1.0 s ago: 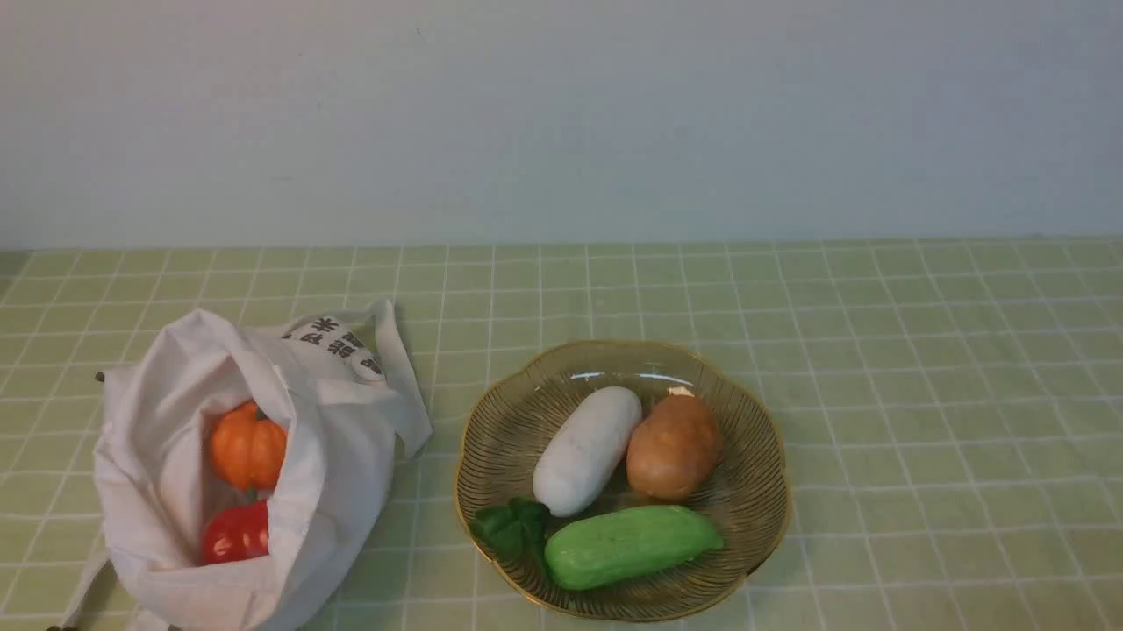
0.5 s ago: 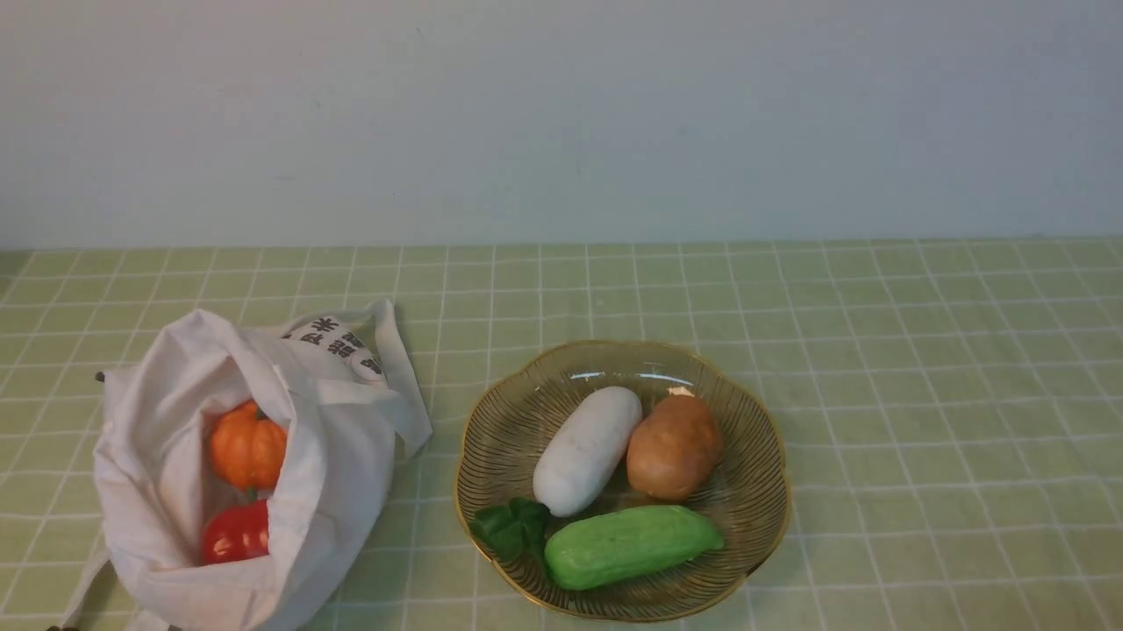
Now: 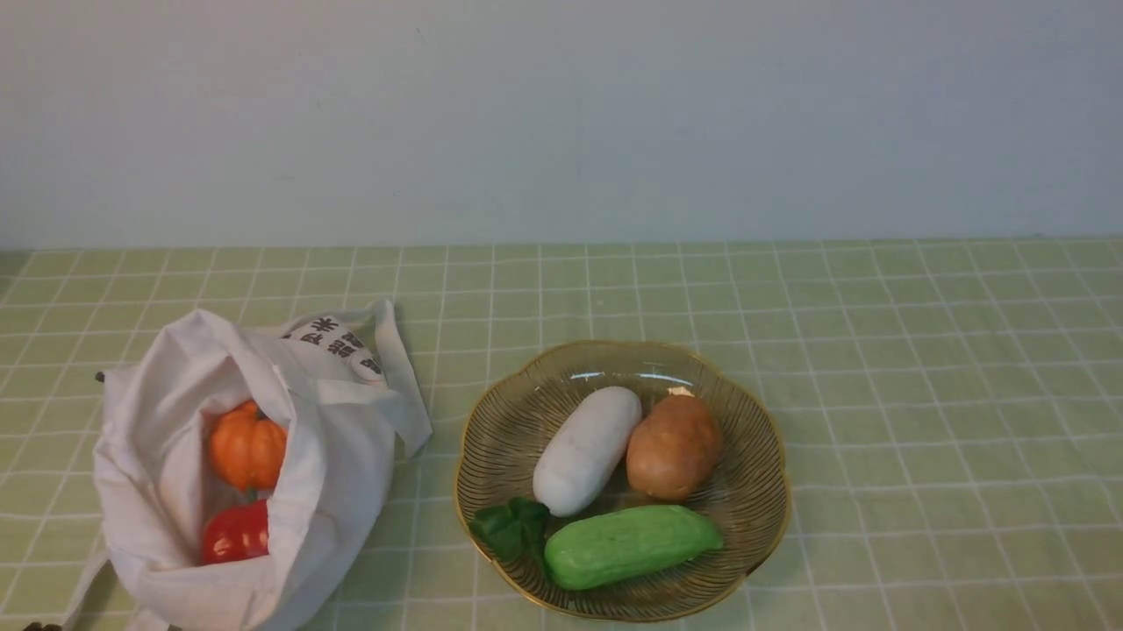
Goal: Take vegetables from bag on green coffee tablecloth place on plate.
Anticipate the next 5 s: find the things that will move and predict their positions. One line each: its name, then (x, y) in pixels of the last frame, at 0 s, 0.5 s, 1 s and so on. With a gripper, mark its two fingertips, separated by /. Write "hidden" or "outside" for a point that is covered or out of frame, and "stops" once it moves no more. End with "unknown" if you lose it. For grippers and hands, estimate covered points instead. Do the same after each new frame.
red bell pepper: (246, 545) (246, 545) (246, 545) (246, 545) (246, 545) (246, 545) (243, 545) (265, 519) (303, 475) (340, 431) (530, 401)
robot's left gripper: outside (45, 568)/(45, 568) outside (121, 457)/(121, 457) (198, 487)/(199, 487) (207, 485)/(263, 487) (229, 504)/(290, 504) (243, 480)/(245, 480) (148, 372)/(150, 372) (378, 339)/(380, 340) (544, 340)/(554, 345)

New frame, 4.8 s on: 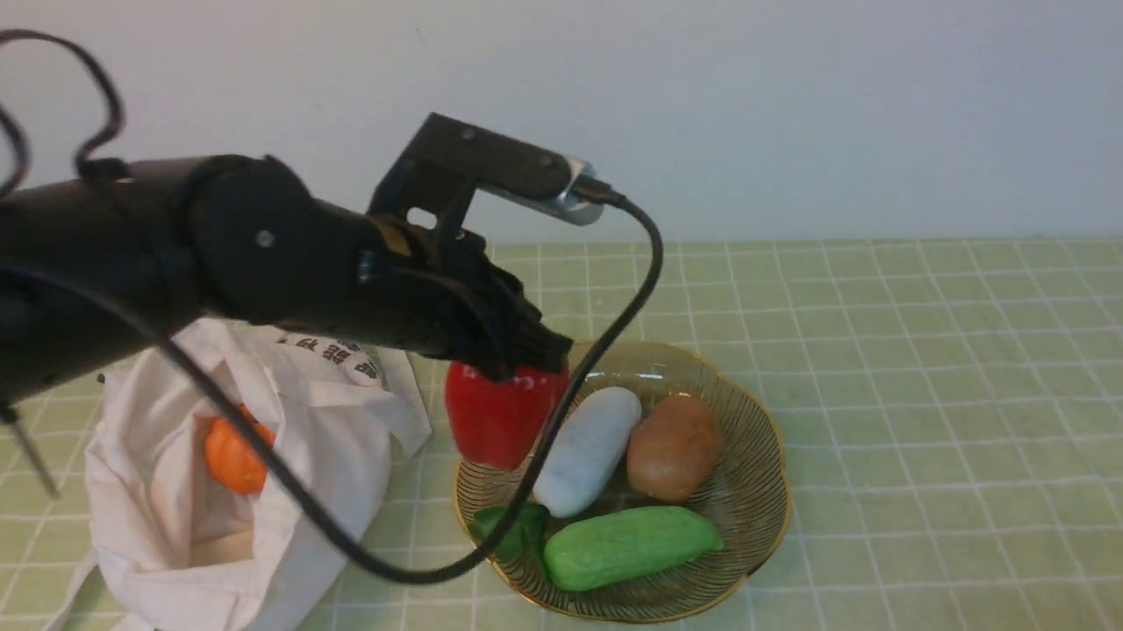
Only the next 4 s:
red bell pepper: (505, 401) (567, 400) (544, 412) stops
white radish with green leaves: (568, 470) (597, 484) stops
brown potato: (674, 447) (719, 457) stops
robot's left gripper: (533, 324)/(535, 325) (523, 356)/(566, 382) (362, 189)/(365, 190) outside outside outside outside stops

